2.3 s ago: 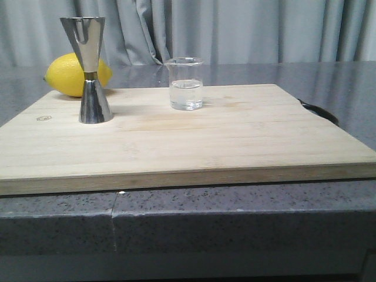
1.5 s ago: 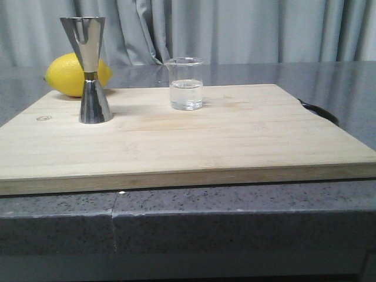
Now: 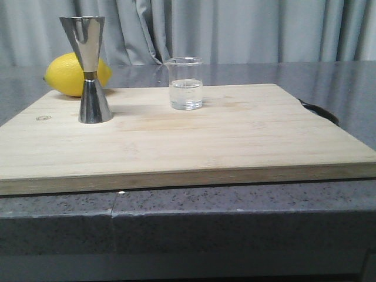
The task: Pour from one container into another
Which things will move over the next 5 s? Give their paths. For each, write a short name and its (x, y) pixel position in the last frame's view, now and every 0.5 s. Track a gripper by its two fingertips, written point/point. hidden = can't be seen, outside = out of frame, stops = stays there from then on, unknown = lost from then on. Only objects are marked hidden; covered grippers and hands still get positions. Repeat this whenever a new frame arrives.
steel double-cone jigger: (89, 70) (89, 70) (89, 70) (89, 70) (89, 70) (89, 70) (89, 70) (90, 70) (90, 69) (89, 48) (95, 44)
robot's left gripper: outside outside (43, 16)/(45, 16) (39, 22)/(74, 21) (74, 71)/(109, 74) (89, 78)/(123, 81) (93, 75)/(124, 78) (100, 73)/(114, 74) (102, 72)/(112, 73) (98, 46)/(108, 46) (99, 46)/(109, 45)
robot's right gripper: outside outside (331, 50)/(340, 48) (308, 54)/(344, 49) (265, 70)/(299, 64) (245, 76)/(278, 69) (230, 80)/(263, 72) (227, 80)/(260, 72) (201, 75)/(235, 67) (191, 87)/(224, 81) (174, 79)/(206, 73)

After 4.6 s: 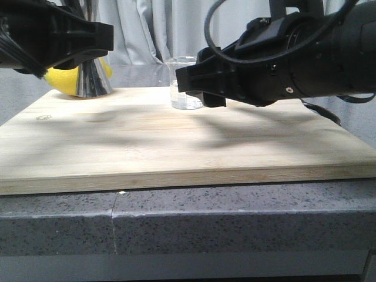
steel double-cone jigger: (88, 44) (97, 44) (105, 43) (105, 44) (106, 45) (106, 45) (109, 47) (117, 52) (117, 52) (116, 51) (115, 51)
small clear glass beaker: (186, 83) (185, 83) (184, 83) (183, 83) (182, 83) (184, 68) (186, 58) hidden hidden hidden hidden
robot's left gripper: (97, 43)/(107, 43) (103, 42)/(114, 42) (116, 40)/(127, 40) (117, 40)/(127, 40) (117, 42)/(127, 41) (117, 42)/(127, 41) (117, 42)/(128, 42) (131, 52)/(141, 52) (131, 52)/(141, 52) (130, 52)/(141, 51) (127, 51)/(138, 51)
robot's right gripper: (188, 83)/(222, 77) (171, 82)/(203, 76) (169, 86)/(200, 79) (169, 90)/(200, 82) (158, 87)/(187, 80) (161, 89)/(185, 84) (161, 37)/(186, 28) outside outside outside outside

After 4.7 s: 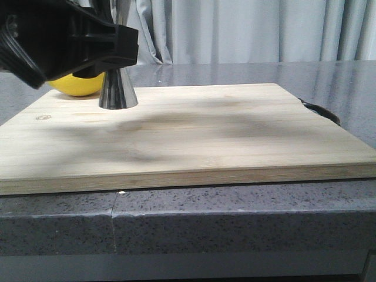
small clear glass beaker: hidden hidden hidden hidden hidden hidden hidden hidden hidden (227, 1) (227, 22)
robot's right gripper: outside outside outside outside outside outside outside outside outside outside (205, 36)/(227, 32)

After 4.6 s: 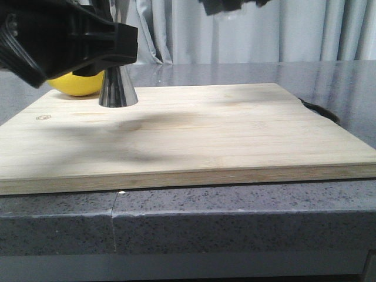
steel double-cone jigger: (114, 48) (114, 48) (114, 48) (114, 48) (114, 48) (114, 48) (109, 45) (97, 37) (92, 40) (97, 60) (99, 68)
small clear glass beaker: (227, 1) (227, 27) (227, 53) (226, 79) stops
robot's left gripper: (127, 49)/(137, 48) (127, 49)/(137, 48) (127, 49)/(137, 48) (127, 49)/(137, 48) (127, 49)/(137, 48) (127, 49)/(137, 48) (127, 49)/(137, 48) (110, 30)/(121, 29) (105, 49)/(115, 49) (112, 73)/(122, 73) (112, 71)/(122, 72)
robot's right gripper: (211, 6)/outside (206, 41)/(227, 36) (211, 85)/(232, 78) (206, 85)/(228, 79) (206, 87)/(228, 81) (201, 96)/(233, 87) (209, 40)/(249, 32) outside outside stops

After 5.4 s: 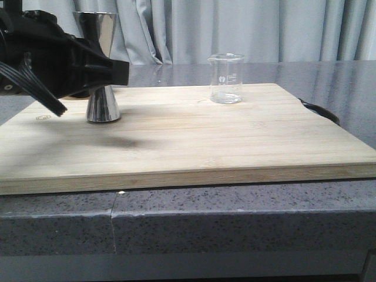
robot's left gripper: (112, 71)/(122, 72) (113, 75)/(123, 76) (114, 75)/(124, 75) (114, 75)/(124, 76) (113, 75)/(125, 76) (110, 74)/(128, 75) (99, 71)/(135, 73) (87, 61)/(128, 60) outside outside outside

